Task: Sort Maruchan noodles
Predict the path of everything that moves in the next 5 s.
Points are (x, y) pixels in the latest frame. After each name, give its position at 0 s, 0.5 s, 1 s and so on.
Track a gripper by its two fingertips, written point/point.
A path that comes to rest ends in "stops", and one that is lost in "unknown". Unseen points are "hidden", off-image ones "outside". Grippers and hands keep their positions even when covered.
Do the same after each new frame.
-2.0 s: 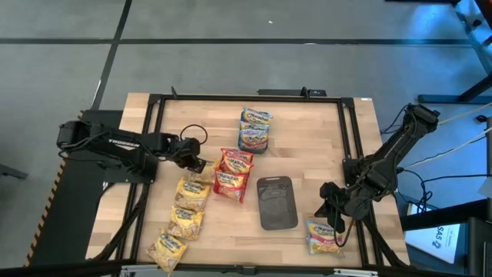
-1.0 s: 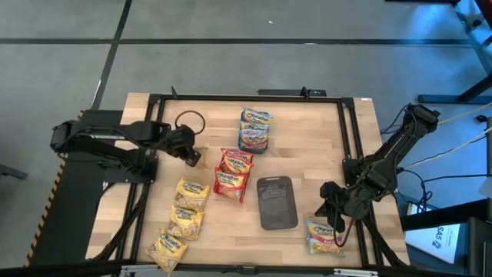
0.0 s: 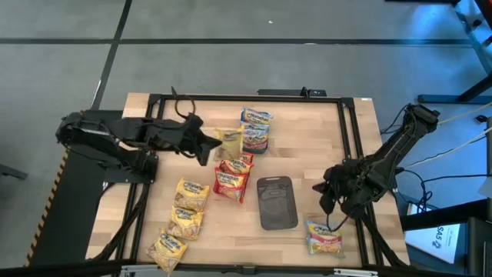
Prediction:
yellow Maruchan noodle packet: (229, 144) (253, 160) (274, 173) (280, 180) (284, 177) (280, 184) (277, 186) stops
robot's left gripper: (222, 143)/(222, 143) (251, 160)/(251, 160) (273, 173)/(273, 173) (279, 179)/(279, 179) (278, 179)/(278, 179) (271, 177)/(272, 177) (270, 173)/(272, 175) (234, 154)/(236, 157) (191, 155)/(192, 158) (198, 162)/(199, 165) (198, 162)/(200, 164)
robot's right gripper: (313, 188)/(313, 187) (314, 169)/(315, 169) (312, 163)/(313, 163) (311, 162)/(311, 162) (311, 163)/(311, 162) (311, 165)/(312, 164) (310, 169)/(310, 169) (301, 174)/(301, 173) (290, 165)/(290, 164) (282, 171)/(282, 170) (279, 176)/(281, 170)

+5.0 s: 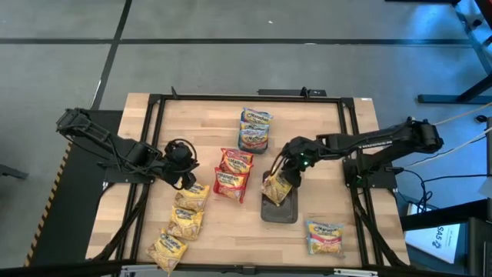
yellow Maruchan noodle packet: (276, 187) (273, 187) (270, 186) (268, 186) (267, 187) (267, 188) (266, 186) (269, 180) (276, 176) (283, 174) (289, 173)
dark plastic container: (279, 197) (275, 199) (271, 201) (268, 201) (268, 200) (268, 200) (268, 200) (271, 194) (274, 190) stops
robot's right gripper: (279, 176)/(281, 170) (275, 178)/(277, 172) (273, 174)/(273, 173) (273, 175)/(273, 172) (272, 176)/(273, 171) (269, 174)/(269, 173) (270, 173)/(270, 173) (276, 167)/(276, 167) (281, 168)/(281, 168) (286, 167)/(286, 167) (286, 160)/(286, 160)

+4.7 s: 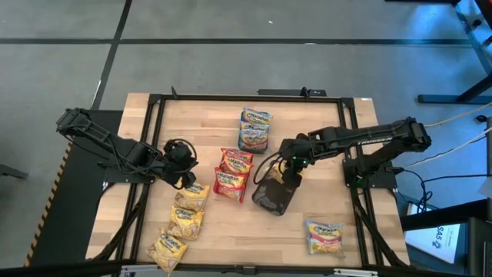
yellow Maruchan noodle packet: (286, 173) (291, 173) (295, 172) (299, 172) (300, 174) (295, 174) (291, 174) stops
robot's left gripper: (197, 160)/(199, 163) (197, 160)/(199, 163) (197, 160)/(199, 163) (197, 160)/(199, 163) (197, 161)/(199, 163) (197, 161)/(199, 163) (197, 161)/(199, 163) (197, 161)/(199, 163) (196, 168)/(197, 170) (180, 184)/(182, 186) (178, 183)/(180, 184)
robot's right gripper: (286, 166)/(286, 166) (289, 157)/(289, 157) (294, 164)/(294, 164) (298, 165)/(298, 165) (293, 169)/(293, 169) (292, 168)/(292, 168) (291, 170)/(293, 165) (271, 175)/(273, 168) (304, 206)/(304, 198) (301, 210)/(303, 202) (301, 213)/(303, 205)

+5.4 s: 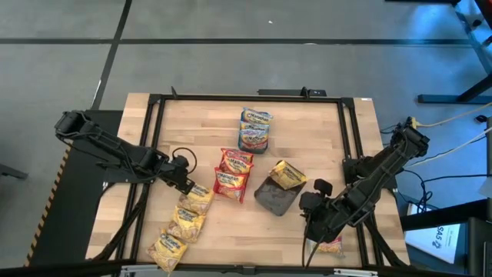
yellow Maruchan noodle packet: (196, 198) (198, 199) (189, 165) (189, 164) (189, 163) (189, 163) (189, 162) (190, 163) (195, 164) (212, 166) (229, 168)
robot's left gripper: (185, 185)/(187, 186) (189, 185)/(189, 185) (196, 159)/(196, 159) (190, 159)/(190, 159) (176, 164)/(178, 167) (176, 166)/(182, 171) (177, 168)/(184, 172) (178, 169)/(181, 171) (186, 168)/(186, 168) (190, 153)/(190, 153) (210, 155)/(210, 155)
robot's right gripper: (302, 215)/(303, 207) (302, 213)/(304, 205) (309, 203)/(312, 195) (306, 199)/(309, 192) (304, 201)/(308, 194) (304, 202)/(307, 195) (306, 205)/(309, 198) (306, 205)/(309, 198) (306, 205)/(309, 198) (309, 200)/(312, 193) (308, 187)/(312, 181)

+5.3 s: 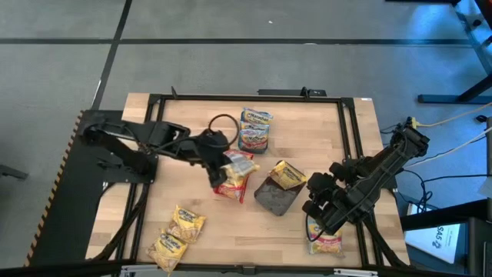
yellow Maruchan noodle packet: (240, 169) (252, 176) (254, 178) (253, 178) (253, 175) stops
robot's left gripper: (231, 162)/(231, 162) (248, 172)/(248, 172) (248, 172)/(248, 172) (248, 172)/(248, 172) (254, 172)/(254, 172) (252, 169)/(252, 169) (252, 167)/(252, 167) (252, 170)/(252, 170) (254, 173)/(254, 173) (249, 169)/(249, 169) (249, 169)/(249, 169)
robot's right gripper: (309, 185)/(313, 179) (300, 181)/(305, 174) (272, 195)/(272, 186) (269, 187)/(270, 178) (264, 187)/(265, 178) (262, 191)/(263, 183) (263, 183)/(267, 170) (262, 178)/(268, 161) (260, 177)/(264, 164) (265, 177)/(266, 172) (265, 176)/(265, 176)

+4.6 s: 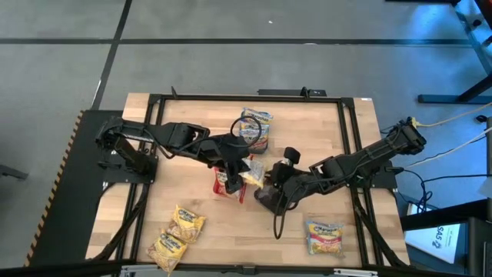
yellow Maruchan noodle packet: (252, 172) (253, 174) (253, 175) (254, 176) (254, 178) (254, 182) (255, 180) (256, 178) (263, 182) (272, 185) (279, 185)
robot's left gripper: (249, 169)/(249, 169) (249, 168)/(249, 168) (249, 170)/(249, 170) (250, 171)/(250, 171) (254, 172)/(254, 172) (255, 177)/(255, 177) (250, 174)/(250, 174) (253, 170)/(253, 170) (251, 164)/(252, 169) (244, 162)/(245, 167) (222, 155)/(223, 160)
robot's right gripper: (265, 176)/(266, 173) (265, 177)/(266, 177) (270, 174)/(270, 174) (269, 180)/(273, 168) (258, 198)/(262, 176) (256, 188)/(260, 174) (263, 183)/(263, 181) (267, 182)/(267, 180) (274, 185)/(274, 183) (290, 193)/(290, 191) (299, 196)/(300, 195)

